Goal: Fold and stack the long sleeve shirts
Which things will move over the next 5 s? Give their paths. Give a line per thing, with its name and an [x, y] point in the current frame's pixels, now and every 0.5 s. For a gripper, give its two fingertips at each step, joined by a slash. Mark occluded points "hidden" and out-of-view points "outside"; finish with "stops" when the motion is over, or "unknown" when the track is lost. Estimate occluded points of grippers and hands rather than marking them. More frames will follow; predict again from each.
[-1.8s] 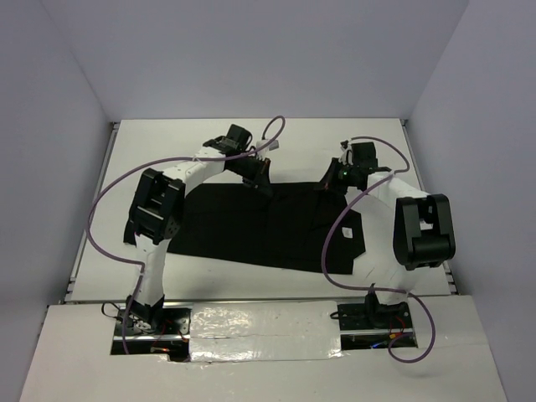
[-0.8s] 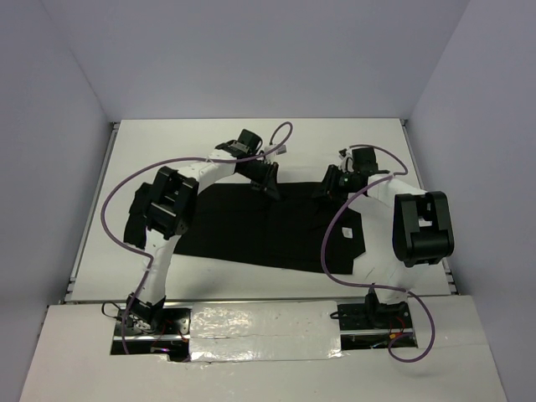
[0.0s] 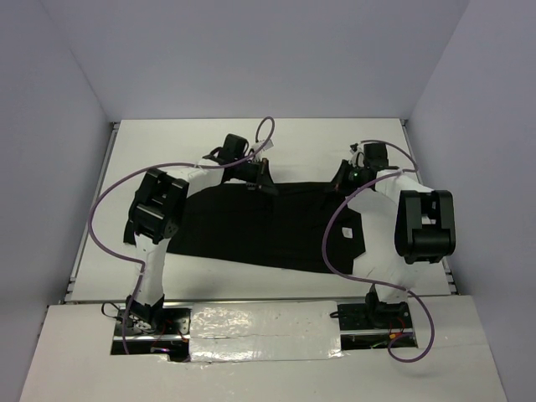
robot's left gripper: [278, 193]/[278, 193] [275, 192]/[279, 192] [269, 182]/[275, 184] [271, 201]/[277, 203] [270, 202]/[277, 204] [269, 203]/[276, 205] [270, 198]/[277, 200] [275, 190]/[282, 192] [279, 193]/[284, 195] [283, 194]/[283, 194] [281, 188]/[281, 188]
robot's right gripper: [324, 191]/[324, 191] [323, 187]/[328, 190] [330, 183]/[337, 186] [309, 232]/[318, 236] [302, 235]/[310, 238] [305, 236]/[305, 236] [313, 237]/[313, 237] [316, 235]/[324, 237] [322, 190]/[328, 193] [318, 196]/[326, 200] [322, 197]/[322, 197]

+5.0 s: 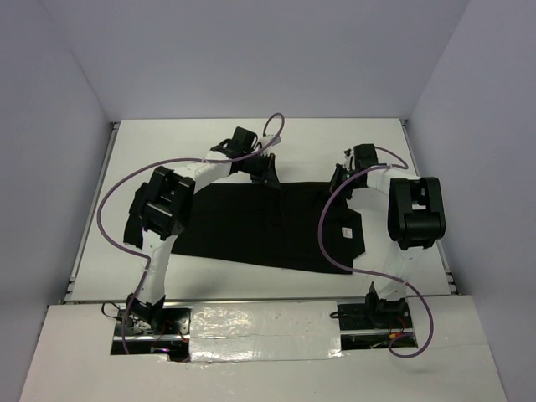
robot's left gripper: [281, 188]/[281, 188] [281, 191]/[287, 192] [285, 196]/[285, 196] [281, 190]/[281, 190] [279, 191]/[286, 191] [269, 177]/[281, 182] [142, 157]/[161, 158] [152, 179]/[163, 182] [159, 192]/[159, 192] [159, 174]/[159, 174] [152, 169]/[152, 169]
robot's right gripper: [322, 196]/[322, 196] [328, 192]/[328, 192] [327, 192]/[327, 192] [331, 187]/[331, 187] [329, 186]/[333, 188] [334, 188]/[342, 192] [347, 224]/[356, 230] [345, 253]/[353, 259] [341, 262]/[347, 267] [342, 261]/[342, 261] [342, 258]/[342, 258]

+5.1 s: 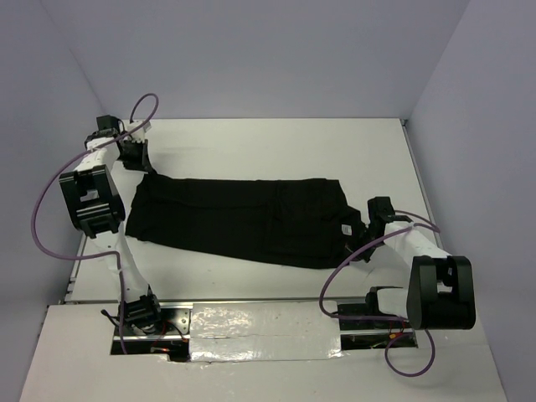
black long sleeve shirt: [250, 219] [250, 219] [249, 219] [245, 214] [239, 206] [239, 207] [239, 208] [258, 216] stops
robot's left gripper: [151, 170]/[151, 170] [146, 175]/[154, 175] [137, 174]/[154, 174] [146, 198]/[146, 198] [144, 236]/[152, 241] [132, 204]/[144, 211] [159, 226]/[167, 234] [211, 256]/[210, 269] [204, 237]/[206, 253] [187, 225]/[191, 244] [173, 174]/[186, 199]
robot's right gripper: [342, 258]/[342, 258] [342, 252]/[346, 255] [344, 250]/[354, 259] [342, 232]/[342, 232] [340, 163]/[344, 166] [343, 175]/[347, 178] [331, 164]/[332, 165] [321, 130]/[324, 134] [339, 147]/[344, 152] [300, 232]/[308, 238] [284, 236]/[284, 236]

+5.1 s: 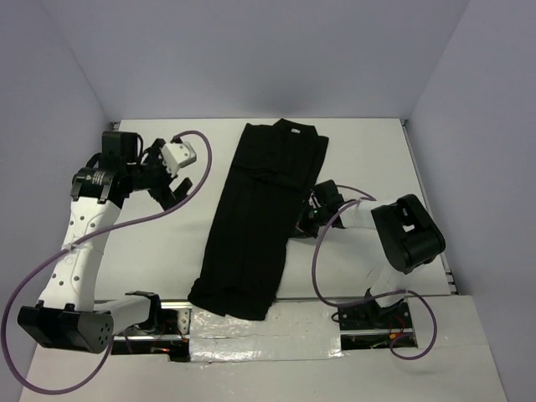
black long sleeve shirt: [260, 219] [290, 217] [291, 217] [291, 217] [291, 217] [291, 216] [289, 196] [288, 181] [287, 177] stops
robot's left gripper: [172, 171]/[188, 196] [226, 230]/[219, 255] [269, 278]/[251, 295] [282, 294]/[264, 306] [277, 302]/[277, 302] [282, 294]/[282, 294] [278, 254]/[278, 254] [267, 179]/[267, 179] [257, 170]/[257, 170] [256, 169]/[256, 169] [246, 147]/[252, 151]
robot's right gripper: [286, 235]/[286, 235] [322, 214]/[328, 219] [331, 241]/[341, 247] [331, 273]/[342, 279] [331, 283]/[341, 289] [332, 294]/[335, 296] [326, 266]/[326, 266] [322, 201]/[322, 201] [317, 182]/[317, 182] [317, 176]/[317, 176] [339, 157]/[345, 160]

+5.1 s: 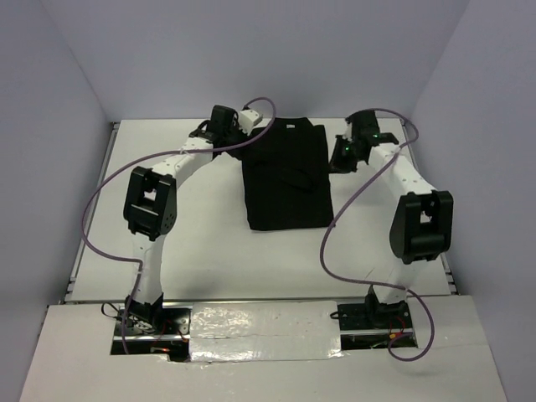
robot's left gripper: [242, 148]/[249, 153] [240, 169]/[247, 173] [246, 193]/[253, 197] [243, 192]/[250, 196] [244, 188]/[250, 192] [244, 188]/[250, 192] [241, 186]/[247, 191] [248, 173]/[253, 178] [246, 179]/[251, 183] stops
robot's right gripper: [327, 171]/[328, 171] [295, 202]/[295, 202] [298, 179]/[298, 179] [305, 135]/[305, 135] [313, 181]/[313, 181] [312, 192]/[312, 192] [303, 144]/[303, 144] [320, 159]/[320, 159] [291, 187]/[291, 187] [287, 158]/[287, 158] [310, 144]/[310, 144]

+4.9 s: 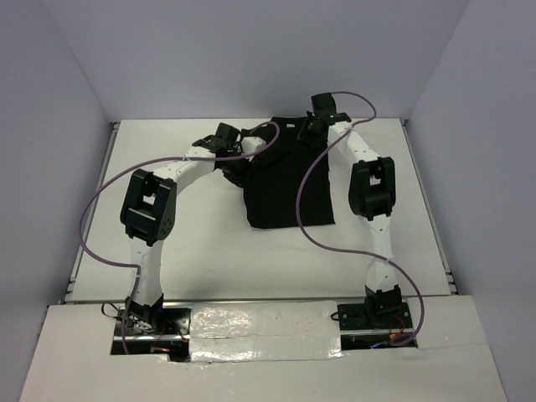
black long sleeve shirt: [286, 174] [286, 174] [286, 174] [286, 174] [286, 174] [286, 174] [286, 174] [286, 175] [286, 175] [284, 185] [276, 217]
robot's left gripper: [244, 182]/[249, 186] [253, 166]/[258, 173] [267, 171]/[271, 178] [260, 165]/[265, 171] [251, 148]/[259, 156] [249, 144]/[256, 156] [258, 183]/[259, 199] [257, 215]/[254, 231] [256, 219]/[256, 219] [246, 221]/[246, 221] [232, 252]/[232, 252]
robot's right gripper: [299, 143]/[299, 143] [323, 165]/[325, 166] [323, 211]/[324, 212] [322, 224]/[323, 224] [322, 224]/[323, 224] [329, 207]/[340, 212] [326, 217]/[337, 223] [324, 217]/[333, 222] [326, 220]/[326, 220] [324, 227]/[324, 227] [322, 259]/[322, 259]

